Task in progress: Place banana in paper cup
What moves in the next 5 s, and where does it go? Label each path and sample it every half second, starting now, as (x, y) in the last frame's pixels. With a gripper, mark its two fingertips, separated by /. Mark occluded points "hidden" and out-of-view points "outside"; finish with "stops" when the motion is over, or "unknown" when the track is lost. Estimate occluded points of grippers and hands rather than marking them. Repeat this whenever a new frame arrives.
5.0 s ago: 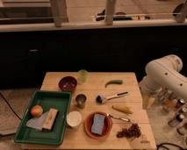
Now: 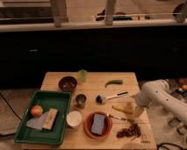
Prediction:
yellow banana: (123, 109) (123, 109) (123, 108) (124, 107) (124, 106) (124, 106) (124, 105) (124, 104) (124, 103) stops
robot's right gripper: (136, 117)/(132, 99) (136, 117)/(132, 99) (136, 117)/(131, 99) (135, 117)/(131, 99) (134, 114)/(131, 101) (133, 108)/(133, 105) (130, 103)/(129, 100) (131, 102)/(128, 95) (134, 105)/(127, 88) (132, 99)/(127, 88) (135, 105)/(128, 87)

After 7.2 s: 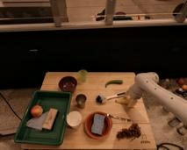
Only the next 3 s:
yellow banana: (125, 102) (125, 101) (122, 100) (119, 99) (115, 98) (112, 97) (110, 97)
robot's right gripper: (129, 107)/(126, 96) (128, 102)/(128, 100) (129, 100)/(129, 99) (128, 97)/(127, 96) (123, 97)/(122, 96) (117, 93)/(116, 92) (110, 96)/(109, 95)

